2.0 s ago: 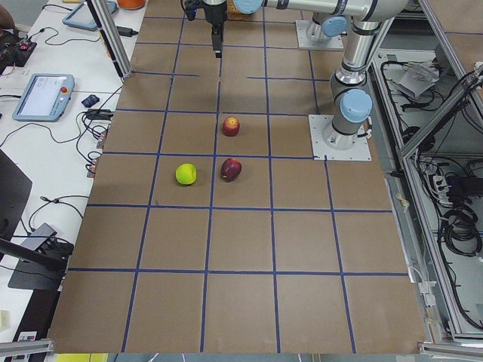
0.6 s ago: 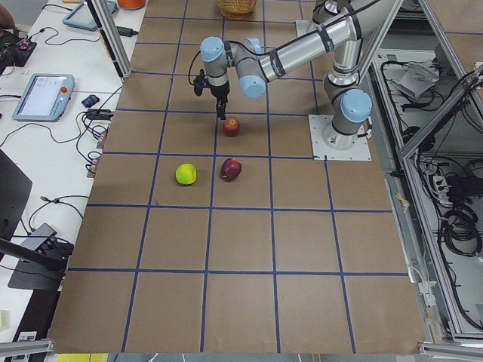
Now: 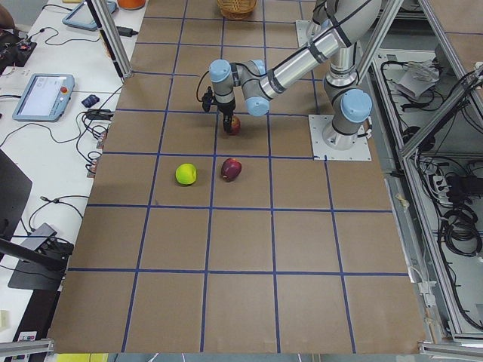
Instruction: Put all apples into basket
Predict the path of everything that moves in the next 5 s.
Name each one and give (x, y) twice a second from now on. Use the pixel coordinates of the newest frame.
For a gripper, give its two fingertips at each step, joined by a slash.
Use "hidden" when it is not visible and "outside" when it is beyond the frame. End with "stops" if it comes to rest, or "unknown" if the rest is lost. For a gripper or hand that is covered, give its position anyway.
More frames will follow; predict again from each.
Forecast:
red-yellow apple: (232, 126) (223, 113) (217, 84) (217, 80) (218, 76) hidden hidden hidden (218, 76) (218, 59) (219, 35)
dark red apple: (231, 169) (231, 169) (231, 169) (231, 169) (231, 169) (231, 169) (231, 169) (232, 169) (232, 168) (225, 148) (216, 120)
robot's left gripper: (230, 132)/(231, 117) (223, 127)/(224, 115) (214, 93)/(215, 80) (217, 82)/(217, 70) (212, 81)/(211, 67) (201, 112)/(202, 96) (214, 160)/(214, 142) (225, 173)/(226, 155) (230, 178)/(232, 160) (216, 168)/(220, 152) (200, 128)/(204, 112)
robot's right gripper: outside outside outside outside outside outside (217, 37)/(220, 26) (213, 69)/(217, 57) (213, 79)/(217, 68) (216, 81)/(219, 70) (208, 58)/(211, 49)

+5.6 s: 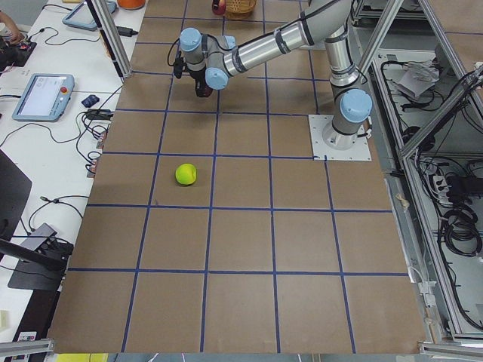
dark red apple: (205, 88) (210, 81) (216, 73) hidden hidden (218, 71) (218, 71) (218, 71) (216, 57) (212, 33) (210, 16)
robot's left gripper: (203, 96)/(203, 81) (212, 81)/(210, 68) (211, 78)/(208, 64) (191, 89)/(189, 72) (176, 138)/(180, 120) (176, 168)/(183, 150) (181, 178)/(187, 159) (186, 185)/(190, 166) stops
robot's right gripper: (217, 10)/(219, 2) outside outside outside outside (212, 31)/(213, 23) (216, 62)/(215, 53) (219, 74)/(216, 64) (220, 79)/(217, 69) (211, 59)/(211, 49) (212, 12)/(215, 3)

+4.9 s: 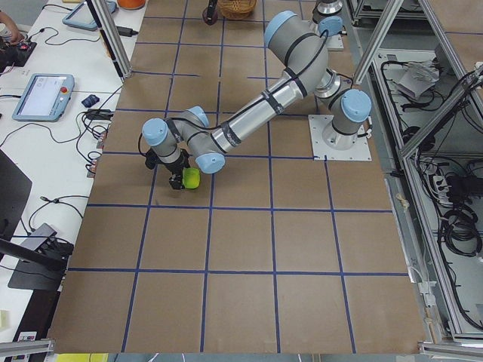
green apple: (189, 178) (188, 160) (187, 141) (199, 101) (211, 67) (211, 67) (211, 68) (211, 68) (211, 68) (211, 63) (210, 56)
robot's left gripper: (183, 187)/(188, 169) (186, 188)/(191, 170) (182, 165)/(187, 148) (201, 102)/(203, 86) (211, 75)/(210, 62) (214, 78)/(212, 65) (208, 73)/(206, 59) (207, 66)/(208, 49) (223, 59)/(226, 43) (225, 57)/(228, 42) (222, 59)/(223, 43)
robot's right gripper: (210, 23)/(212, 14) outside outside outside outside (220, 13)/(223, 5) (215, 34)/(220, 26) (207, 54)/(211, 44) (207, 67)/(210, 55) (210, 74)/(211, 62) (212, 75)/(211, 63)

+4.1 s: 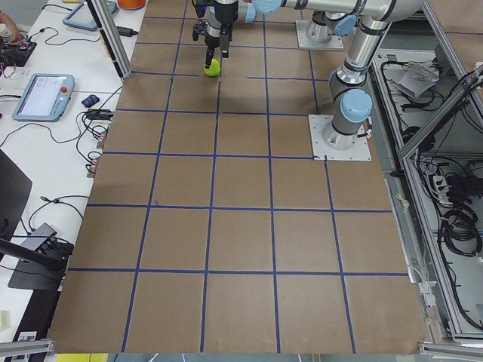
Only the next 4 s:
green apple: (211, 68) (210, 61) (209, 54) hidden hidden hidden hidden hidden hidden
robot's right gripper: (207, 69)/(210, 57) (211, 75)/(212, 63) (210, 71)/(210, 59) (209, 25)/(212, 15) (224, 0)/outside (231, 2)/outside outside outside outside

